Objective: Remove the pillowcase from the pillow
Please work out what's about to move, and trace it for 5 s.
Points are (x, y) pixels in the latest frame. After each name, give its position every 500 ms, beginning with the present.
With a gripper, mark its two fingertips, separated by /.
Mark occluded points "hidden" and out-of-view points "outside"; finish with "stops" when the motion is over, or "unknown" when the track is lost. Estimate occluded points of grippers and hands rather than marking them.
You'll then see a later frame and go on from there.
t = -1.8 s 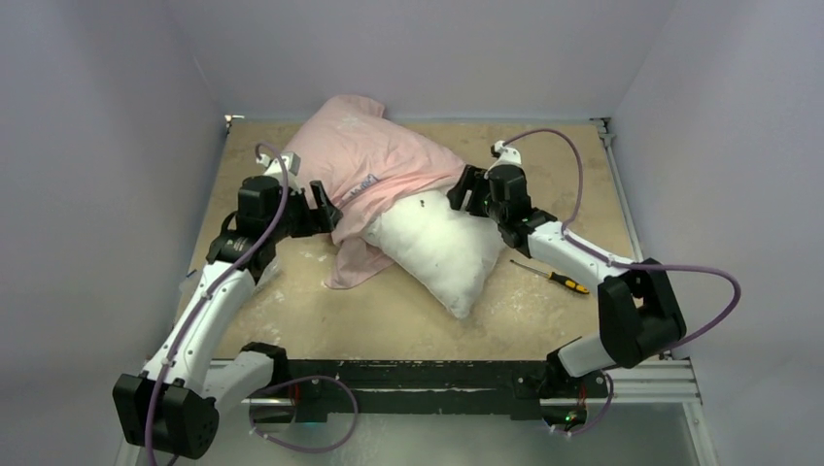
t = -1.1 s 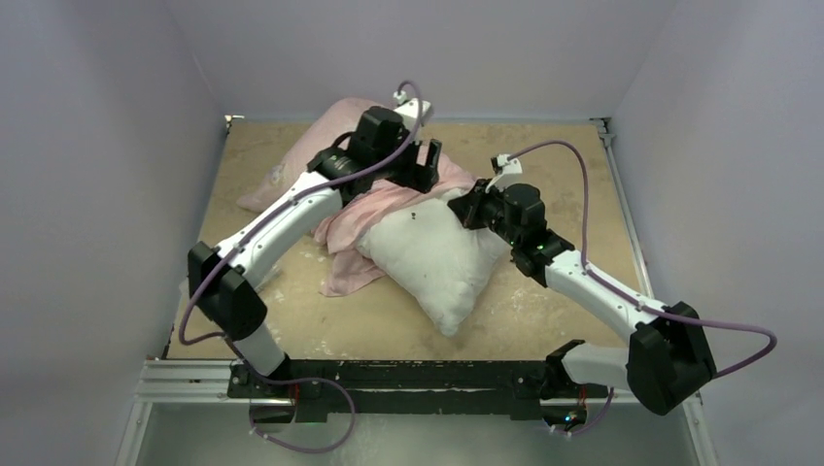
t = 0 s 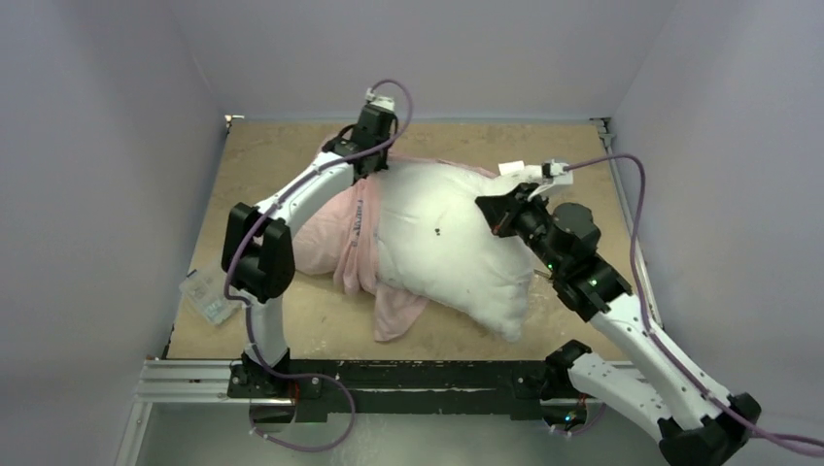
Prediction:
white pillow: (420, 242) (399, 213) (412, 218) (421, 223) (423, 221) (430, 221) (446, 234) (468, 253) (475, 265) (463, 261) (454, 264)
pink pillowcase: (350, 237) (327, 232) (342, 233) (353, 234) (353, 225) (353, 216) (364, 210) (373, 208) (367, 227) (354, 220) (346, 221)
yellow and black screwdriver: (559, 279) (559, 279) hidden hidden hidden hidden hidden hidden hidden (561, 319) (560, 313)
robot's left gripper: (371, 157)/(372, 158) (299, 163)/(301, 163) (366, 154)/(381, 157) (342, 151)/(372, 152) (328, 246)/(354, 245) (356, 258)/(379, 256) (373, 256)/(375, 256) (323, 223)/(325, 222) (299, 224)/(300, 223) (287, 209)/(296, 205) (280, 221)/(301, 216)
robot's right gripper: (480, 196)/(481, 196) (532, 176)/(532, 176) (464, 183)/(490, 183) (434, 201)/(467, 201) (407, 227)/(435, 227) (409, 221)/(409, 221) (412, 217)/(413, 217) (465, 200)/(466, 200) (481, 209)/(482, 209) (455, 207)/(456, 207) (419, 191)/(445, 185)

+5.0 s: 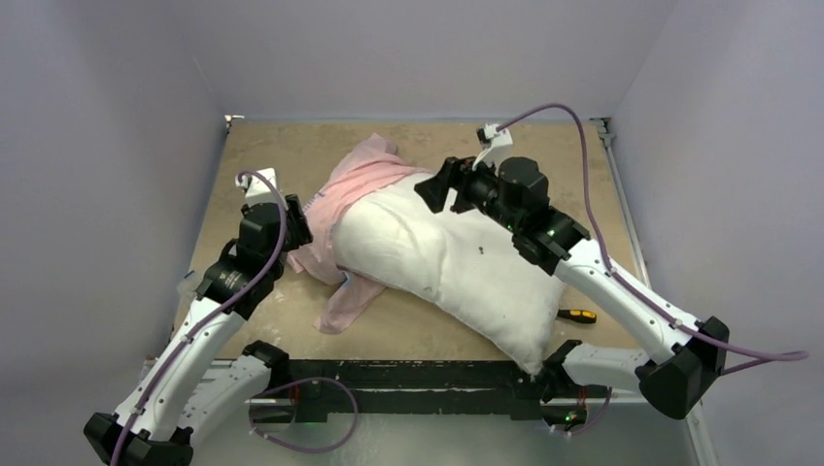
white pillow: (453, 264) (452, 268) (452, 270) (456, 276) (454, 278) (436, 275) (407, 268) (385, 258) stops
pink pillowcase: (345, 221) (342, 224) (344, 224) (339, 223) (336, 231) (321, 247) (289, 264) (274, 270) stops
clear plastic box: (219, 273) (219, 273) (219, 273) (230, 280) (234, 281) (234, 281) (234, 281) hidden hidden hidden hidden
robot's left gripper: (281, 221)/(303, 217) (283, 223)/(308, 220) (293, 226)/(317, 223) (334, 177)/(357, 178) (365, 172)/(385, 176) (349, 180)/(350, 180) (252, 179)/(254, 178) (261, 179)/(270, 176) (244, 180)/(274, 170) stops
robot's right gripper: (417, 184)/(445, 178) (392, 182)/(426, 176) (404, 205)/(405, 205) (410, 197)/(410, 196) (403, 204)/(404, 203) (408, 210)/(409, 210) (487, 162)/(487, 162) (375, 190)/(410, 177) (325, 192)/(353, 166) (318, 220)/(336, 193) (327, 216)/(328, 215)

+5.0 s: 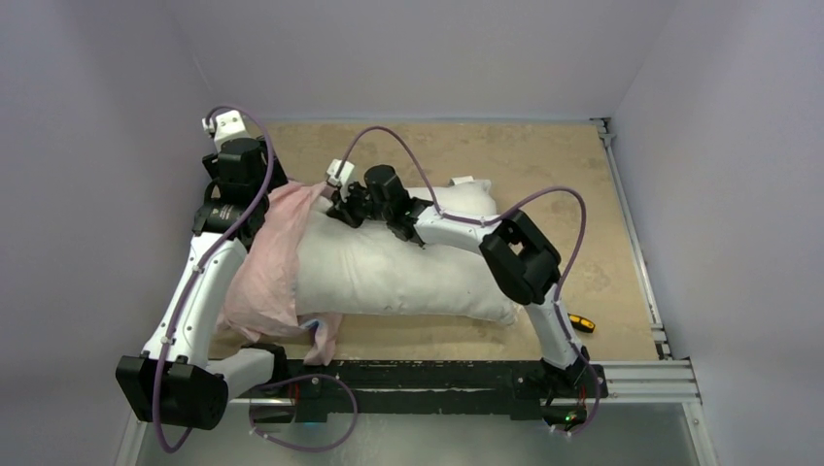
white pillow: (388, 256) (412, 263) (433, 268) (455, 247) (483, 220) (497, 206) (502, 189) (503, 185) (501, 195) (497, 202) (497, 202)
pink pillowcase: (273, 268) (292, 246) (308, 229) (320, 229) (335, 231) (340, 238) (348, 244) stops
robot's left gripper: (238, 177)/(270, 166) (270, 168)/(301, 161) (316, 168)/(343, 168) (326, 176)/(328, 176) (264, 168)/(266, 167) (260, 175)/(262, 174) (270, 177)/(272, 177) (268, 179)/(289, 174) (268, 171)/(299, 165) (264, 171)/(299, 165) (219, 199)/(266, 190)
robot's right gripper: (328, 214)/(329, 213) (365, 188)/(366, 188) (381, 189)/(382, 189) (387, 197)/(388, 197) (460, 182)/(461, 181) (487, 168)/(488, 168) (513, 113)/(514, 113) (493, 103)/(494, 103) (482, 106)/(505, 119) (543, 65)/(573, 92) (643, 132)/(663, 166)

